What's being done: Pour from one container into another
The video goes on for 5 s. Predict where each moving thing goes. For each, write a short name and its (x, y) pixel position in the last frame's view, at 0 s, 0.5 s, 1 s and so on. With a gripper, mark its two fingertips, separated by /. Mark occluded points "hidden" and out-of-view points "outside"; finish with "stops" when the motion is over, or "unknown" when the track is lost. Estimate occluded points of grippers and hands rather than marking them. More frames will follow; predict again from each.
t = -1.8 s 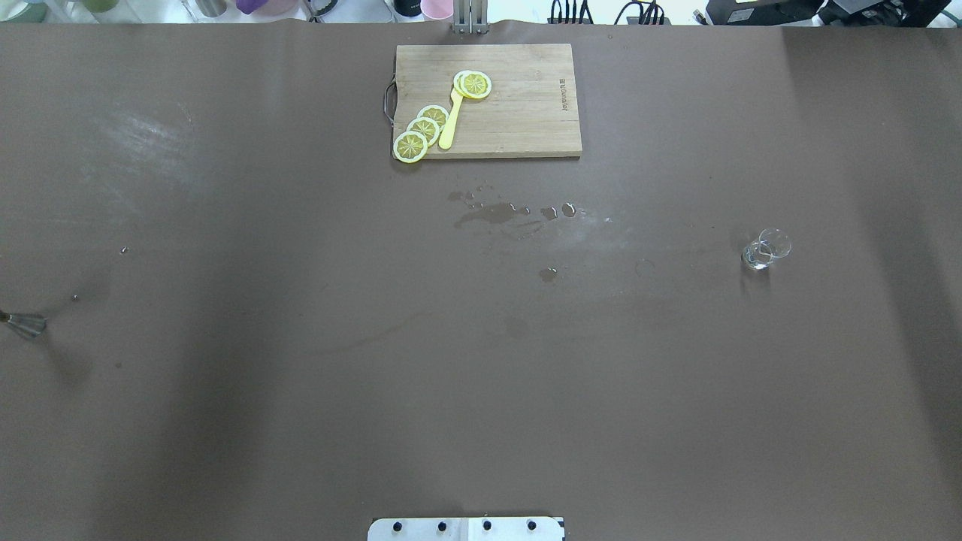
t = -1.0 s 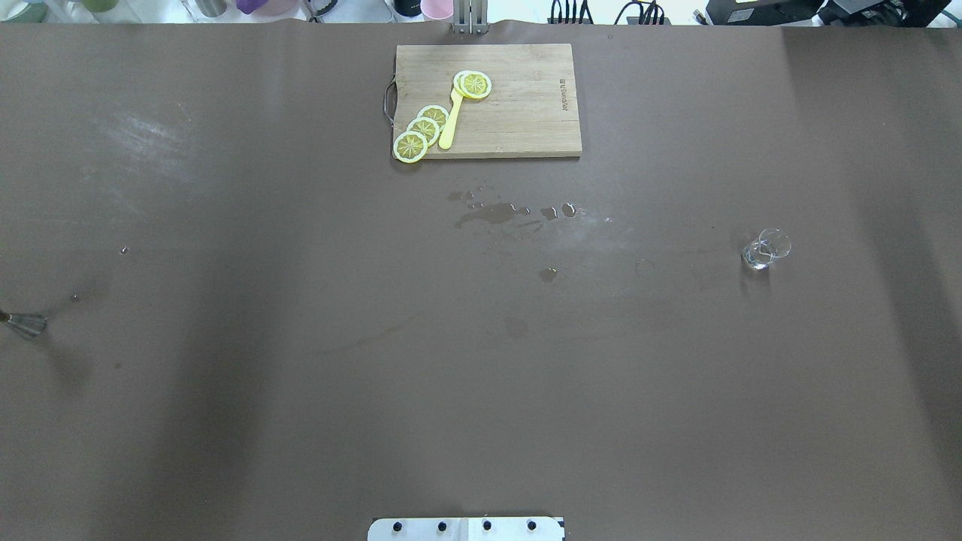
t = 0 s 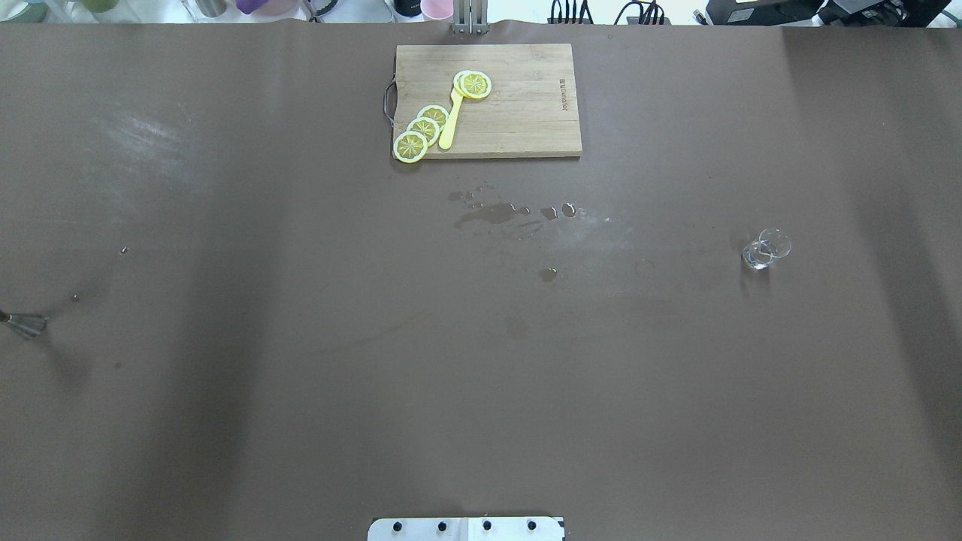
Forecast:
robot's right gripper: outside outside outside outside outside outside outside outside (932, 166)/(960, 130) (870, 183)/(888, 142) (853, 206)/(857, 157)

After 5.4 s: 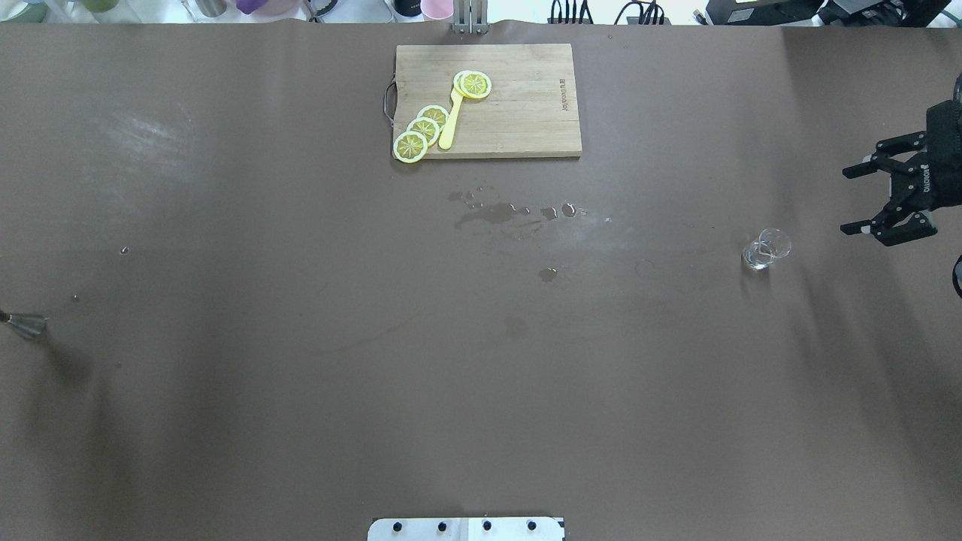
small clear glass cup: (767, 249) (767, 249) (767, 249) (765, 247) (759, 240) (758, 239) (758, 239) (758, 240) (758, 243) (759, 246) (768, 229)
robot's right gripper: (842, 228)/(844, 176) (827, 261)/(825, 209) (808, 278)/(802, 228) (786, 258)/(783, 209) (773, 247)/(772, 199) (769, 258)/(766, 209) (765, 269)/(761, 219) (758, 272)/(752, 225) (756, 272)/(751, 234) (752, 262)/(749, 236) (767, 234)/(766, 207)

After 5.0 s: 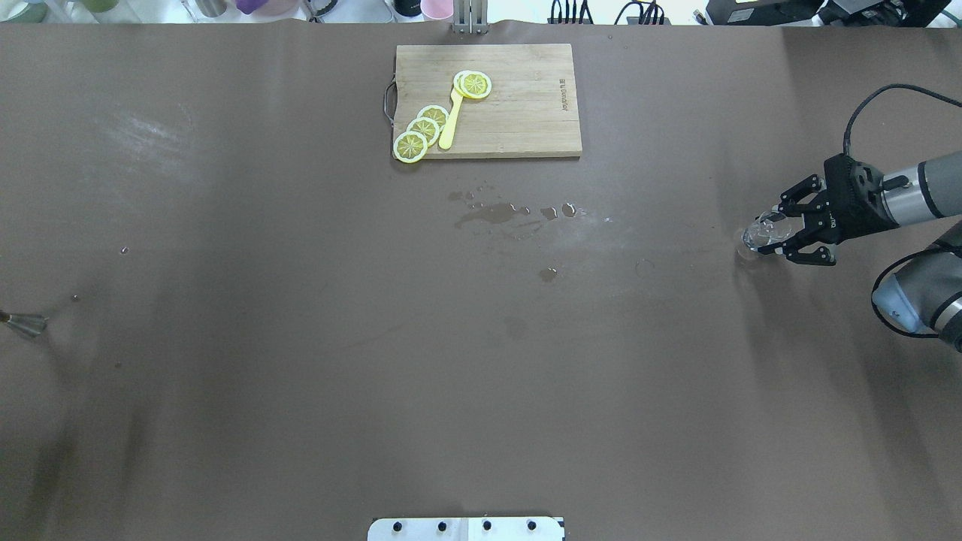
small clear glass cup: (768, 233) (772, 178) (773, 140) (770, 138) (770, 132) (778, 133) (782, 137) (781, 138) (779, 141) (775, 142) (769, 142)
robot's left gripper: outside outside outside/(0, 331) outside/(14, 337) outside/(23, 339) outside/(8, 326) outside/(13, 323) outside/(20, 321) outside/(24, 317) stops
robot's right gripper: (766, 236)/(765, 210) (769, 191)/(770, 164) (761, 159)/(763, 132) (758, 160)/(758, 133) (759, 153)/(760, 125) (768, 158)/(770, 129) (767, 158)/(770, 128) (764, 160)/(766, 131) stops

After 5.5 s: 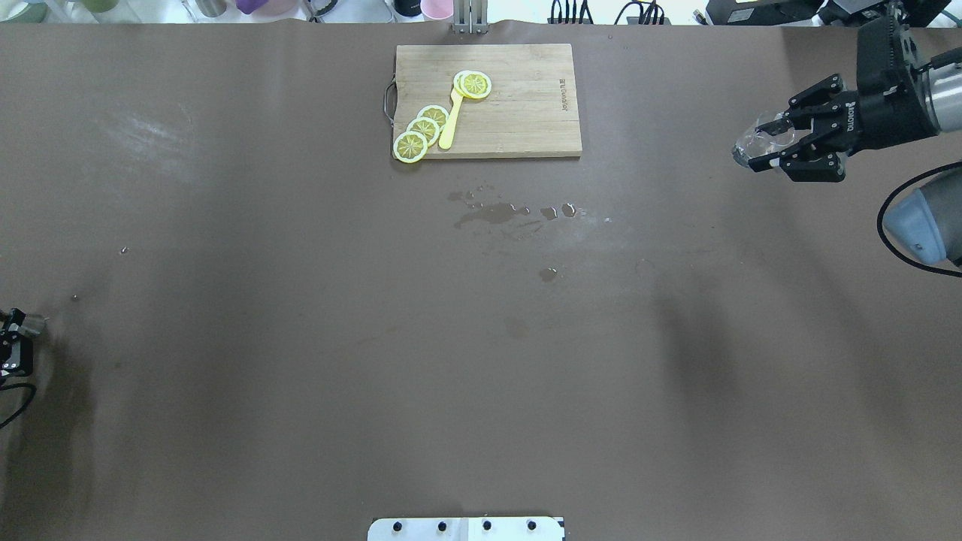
small clear glass cup: (764, 143) (764, 143) (765, 142) (760, 145) (753, 150) (735, 165) (710, 183) (690, 184) (675, 178) (664, 169) (653, 167)
steel double-cone jigger: (9, 319) (6, 317) (15, 309) (66, 301) (126, 293) (202, 277) (288, 251) (351, 199) (405, 163) (457, 147) (499, 142)
robot's left gripper: outside/(19, 312) outside/(11, 310) (9, 304)/(23, 303) (40, 295)/(54, 294) (125, 291)/(139, 291) (211, 280)/(225, 281) (296, 248)/(311, 250) (341, 194)/(356, 195) (417, 166)/(432, 169) (456, 150)/(471, 154) (489, 149)/(503, 154)
robot's right gripper: (750, 164)/(753, 136) (749, 164)/(752, 136) (749, 164)/(752, 135) (750, 156)/(754, 127) (747, 166)/(750, 135) (712, 198)/(713, 165) (695, 212)/(696, 177) (675, 214)/(678, 180) (655, 201)/(659, 167) (653, 199)/(654, 164) (647, 195)/(646, 161)

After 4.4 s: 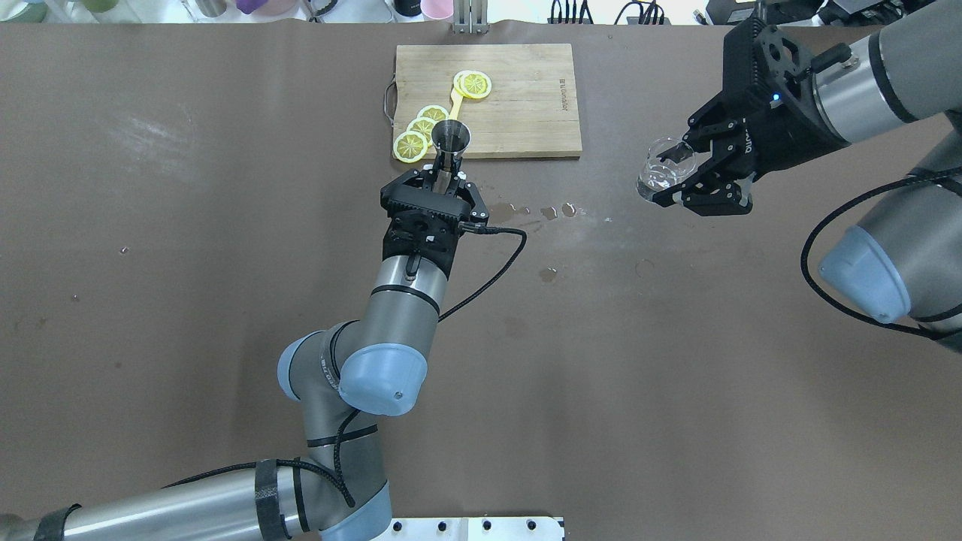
small clear glass cup: (666, 170) (655, 167) (649, 164) (645, 136) (639, 103) (616, 79) (611, 75) (605, 87) hidden hidden hidden
steel double-cone jigger: (449, 147) (493, 143) (511, 138) (527, 132) (536, 132) (544, 134) (548, 132) (547, 125) stops
robot's left gripper: (448, 152)/(463, 156) (487, 150)/(501, 154) (503, 146)/(517, 150) (516, 141)/(531, 145) (526, 143)/(540, 148) (533, 144)/(547, 150) (537, 143)/(551, 149) (536, 136)/(550, 142) stops
robot's right gripper: (655, 199)/(657, 165) (648, 195)/(647, 161) (643, 195)/(642, 162) (640, 167)/(640, 134) (638, 133)/(637, 101) (619, 108)/(619, 78) (616, 106)/(614, 75) (614, 116)/(611, 86) (617, 119)/(611, 89) (604, 108)/(599, 79) (602, 105)/(596, 78)

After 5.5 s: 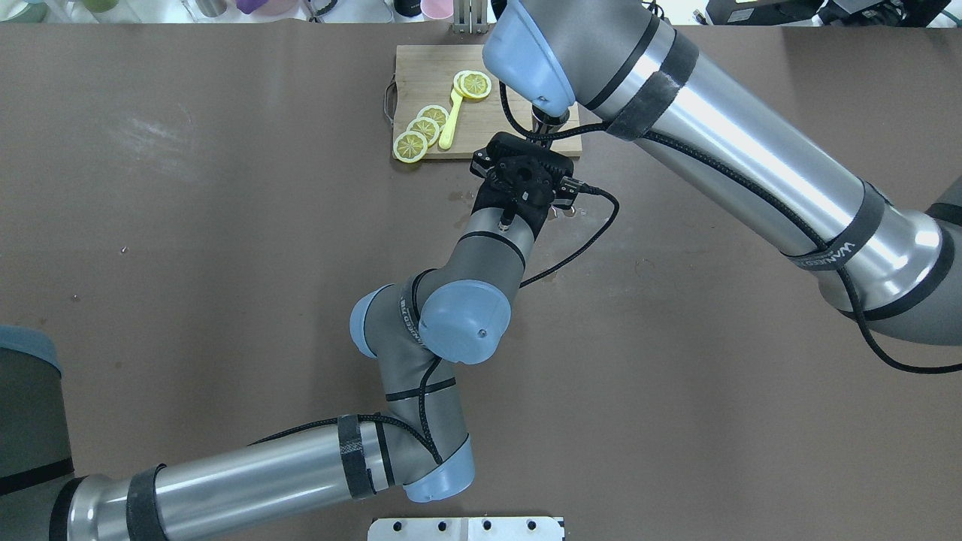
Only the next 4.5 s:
robot's right gripper: (610, 107)/(603, 80) (610, 118)/(602, 92) (612, 123)/(603, 96) (608, 121)/(599, 95) (606, 110)/(596, 85) (601, 107)/(590, 84) (600, 106)/(587, 83) (613, 96)/(599, 73) (635, 88)/(621, 64) (664, 75)/(650, 48)

